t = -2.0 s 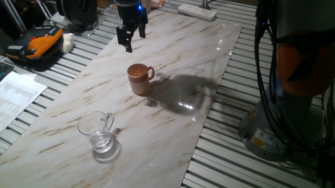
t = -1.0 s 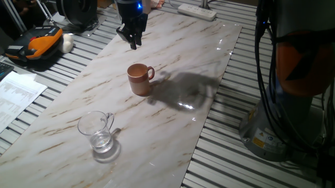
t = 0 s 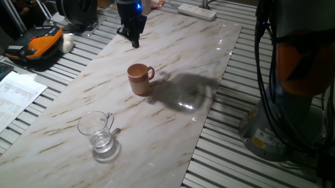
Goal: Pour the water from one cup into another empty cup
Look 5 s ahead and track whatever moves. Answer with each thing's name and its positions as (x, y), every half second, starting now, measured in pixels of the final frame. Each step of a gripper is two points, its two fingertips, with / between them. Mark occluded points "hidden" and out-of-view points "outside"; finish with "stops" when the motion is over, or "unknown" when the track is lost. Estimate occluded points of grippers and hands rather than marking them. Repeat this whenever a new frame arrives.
gripper: (135, 47)/(135, 47) (135, 47)/(135, 47) (134, 49)/(134, 49) (133, 51)/(133, 51) (132, 54)/(132, 54) (131, 54)/(131, 54) (130, 52)/(130, 52) stops

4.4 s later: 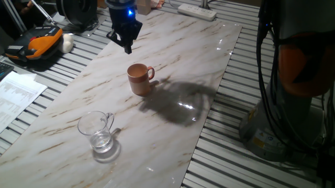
gripper: (128, 52)/(128, 52) (128, 53)/(128, 53) (126, 56)/(126, 56) (124, 58)/(124, 58) (122, 60)/(122, 60) (121, 61)/(121, 61) (121, 63)/(121, 63) (120, 68)/(120, 68) (120, 72)/(120, 72) (121, 76)/(121, 76) (121, 80)/(121, 80)

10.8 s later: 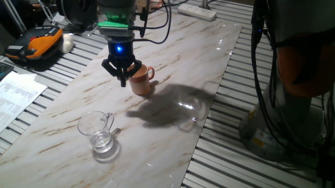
gripper: (123, 85)/(123, 85) (123, 85)/(123, 85) (124, 86)/(124, 86) (125, 88)/(125, 88) (124, 90)/(124, 90) (124, 93)/(124, 93) (124, 94)/(124, 94) (125, 96)/(125, 96) (119, 96)/(119, 96) (115, 96)/(115, 96) (112, 99)/(112, 99)

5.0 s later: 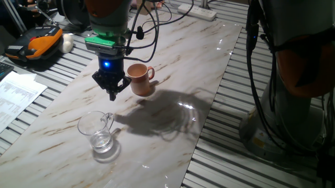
gripper: (112, 99)/(112, 99) (111, 101)/(111, 101) (110, 103)/(110, 103) (109, 103)/(111, 104) (107, 104)/(113, 106) (105, 105)/(112, 108) (103, 106)/(107, 109) (102, 105)/(104, 106) stops

